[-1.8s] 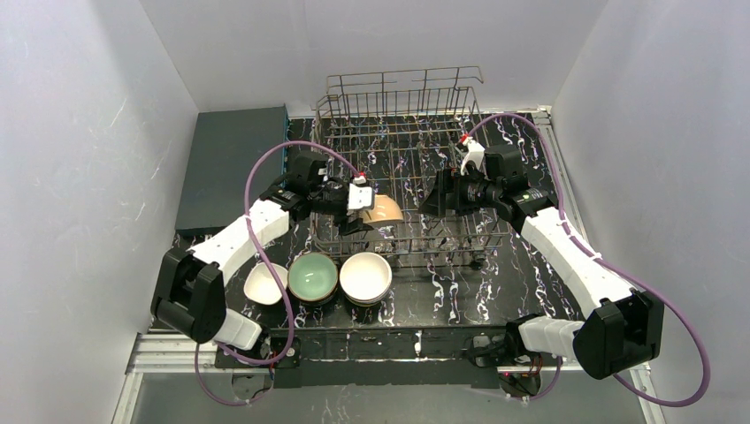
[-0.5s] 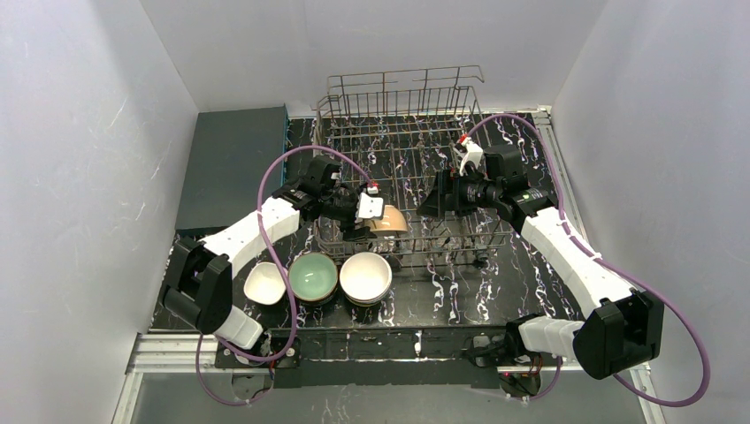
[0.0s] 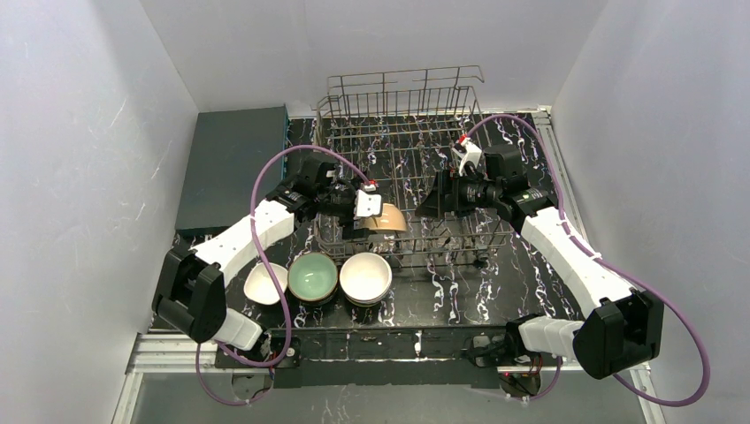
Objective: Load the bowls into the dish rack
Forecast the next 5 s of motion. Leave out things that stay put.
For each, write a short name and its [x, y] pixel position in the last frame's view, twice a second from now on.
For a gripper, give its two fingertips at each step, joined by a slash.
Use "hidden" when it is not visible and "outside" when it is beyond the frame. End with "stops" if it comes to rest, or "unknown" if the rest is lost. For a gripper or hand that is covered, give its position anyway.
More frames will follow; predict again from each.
tan bowl: [384, 218] [384, 218] [384, 220] [383, 222] [382, 227] [384, 227] [384, 227] [384, 227] [386, 237] [388, 244] [388, 244]
robot's left gripper: [381, 196]/[378, 234] [381, 198]/[378, 234] [381, 200]/[377, 237] [383, 201]/[377, 238] [385, 209]/[376, 245] [382, 208]/[377, 243] [381, 208]/[376, 244] [382, 208]/[376, 244] [380, 208]/[374, 245] [375, 191]/[375, 231] [357, 158]/[376, 192]
robot's right gripper: [416, 211]/[437, 208] [410, 212]/[429, 208] [392, 224]/[413, 218] [387, 212]/[408, 208] [397, 214]/[421, 210] [391, 217]/[412, 205] [380, 233]/[399, 217] [380, 226]/[402, 210] [381, 223]/[404, 209] [384, 227]/[407, 215] [387, 223]/[409, 213]

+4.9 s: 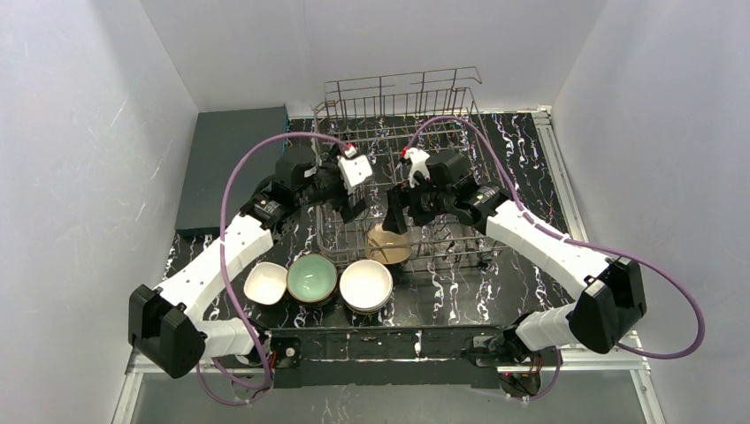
robot's left gripper: [358, 166]/[374, 203] [362, 180]/[383, 204] [357, 204]/[381, 217] [360, 216]/[382, 221] [361, 219]/[382, 223] [361, 219]/[382, 224] [361, 219]/[382, 224] [361, 220]/[382, 224] [364, 225]/[382, 229] stops
robot's right gripper: [384, 225]/[406, 213] [407, 222]/[426, 215] [411, 251]/[413, 249] [412, 271]/[412, 271] [402, 270]/[402, 270] [400, 260]/[400, 260] [401, 264]/[401, 264] [397, 252]/[397, 252] [398, 266]/[398, 266] [399, 255]/[399, 255] [400, 250]/[400, 250]

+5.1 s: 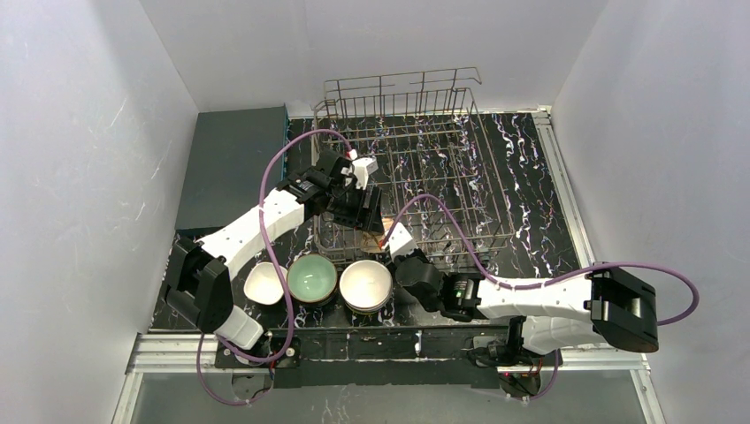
light green bowl: [312, 278] [312, 278] [312, 278] [312, 278] [312, 278] [312, 278] [312, 278] [312, 278] [310, 277] [293, 269] [289, 242]
robot's left gripper: [363, 226]/[383, 232] [366, 225]/[383, 230] [360, 218]/[382, 225] [353, 195]/[380, 203] [313, 232]/[343, 236] [276, 277]/[304, 268] [280, 287]/[302, 281] [288, 289]/[302, 286] [287, 280]/[289, 280] [265, 275]/[268, 274] [263, 241]/[266, 241]
robot's right gripper: [400, 249]/[400, 249] [398, 249]/[398, 249] [398, 256]/[398, 256] [395, 260]/[400, 257] [391, 259]/[397, 254] [380, 237]/[385, 233] [385, 223]/[389, 221] [385, 223]/[390, 220] [385, 223]/[390, 220] [379, 224]/[386, 220] [369, 228]/[386, 219]

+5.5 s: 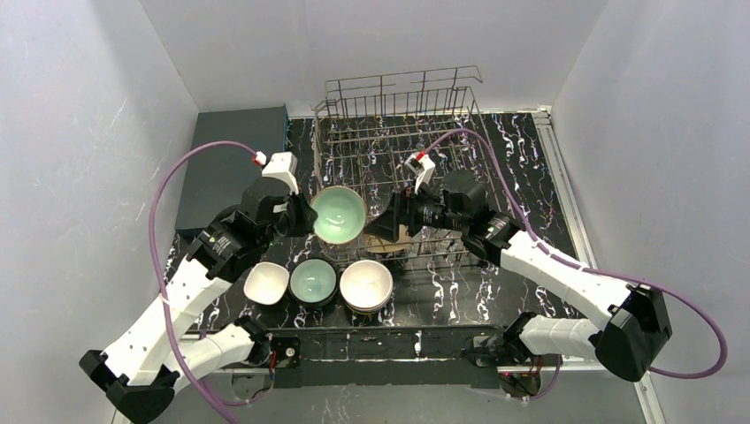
light green bowl: [337, 214] [352, 220] [366, 226] [373, 227] [372, 225] [371, 222] [369, 220] [368, 217] [369, 207] [376, 178] [378, 171]
robot's left gripper: [313, 212]/[315, 212] [334, 216]/[336, 216] [340, 219]/[354, 219] [346, 230]/[372, 229] [349, 245]/[373, 239] [363, 243]/[379, 239] [364, 241]/[378, 238] [359, 243]/[374, 239] [352, 212]/[371, 211] [358, 177]/[377, 183] [370, 158]/[382, 173]
robot's right gripper: [364, 227]/[382, 217] [367, 221]/[378, 216] [379, 222]/[379, 222] [383, 222]/[383, 222] [381, 224]/[381, 224] [379, 226]/[379, 226] [380, 226]/[380, 226] [377, 227]/[385, 223] [386, 223]/[407, 213] [402, 227]/[427, 216] [409, 239]/[435, 228]

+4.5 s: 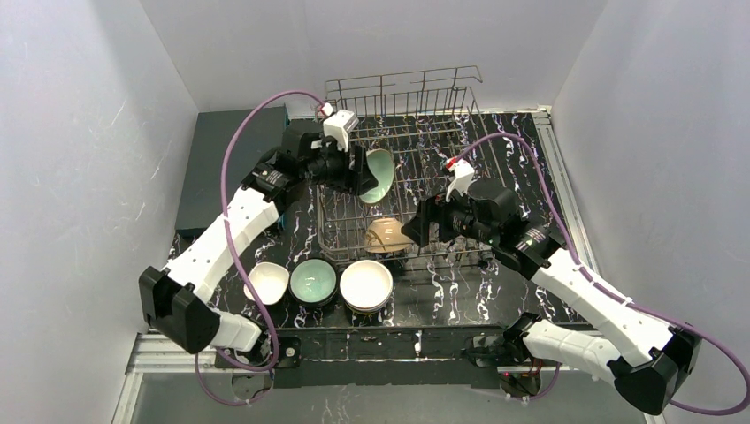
light green bowl: [376, 176] [378, 171] [381, 166] [381, 163] [379, 163] [383, 163] [396, 167] [405, 169] stops
robot's left gripper: [359, 176]/[377, 182] [372, 159]/[381, 171] [376, 158]/[378, 161] [348, 151]/[367, 164] [338, 159]/[363, 170] [337, 157]/[364, 168] [343, 158]/[373, 170] [381, 171]/[397, 184] [392, 178]/[402, 186] stops
robot's right gripper: [403, 228]/[428, 217] [409, 240]/[435, 229] [410, 241]/[436, 230] [404, 218]/[429, 214] [394, 162]/[415, 166] [392, 169]/[394, 170] [406, 168]/[406, 168] [420, 164]/[420, 164] [416, 163]/[416, 163] [414, 167]/[414, 167] [411, 166]/[417, 165]

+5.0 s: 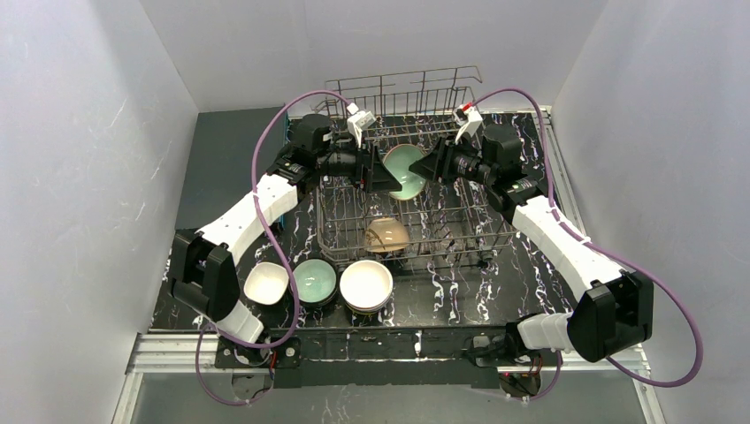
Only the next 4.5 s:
light green bowl: [404, 172] [383, 192] [379, 190] [383, 194] [397, 191] [404, 186] stops
robot's left gripper: [391, 179]/[401, 186] [375, 173]/[387, 182] [374, 175]/[376, 177] [372, 176]/[374, 177] [370, 162]/[388, 175] [391, 180]/[402, 187] [397, 186]/[405, 189] [389, 184]/[399, 188] [388, 184]/[396, 187] [394, 187]/[401, 192]
robot's right gripper: [410, 166]/[417, 164] [408, 170]/[425, 166] [402, 180]/[420, 176] [388, 195]/[392, 195] [412, 186]/[412, 185] [413, 181]/[413, 181] [413, 180]/[414, 180] [415, 177]/[415, 177] [413, 177]/[414, 177] [408, 176]/[409, 176]

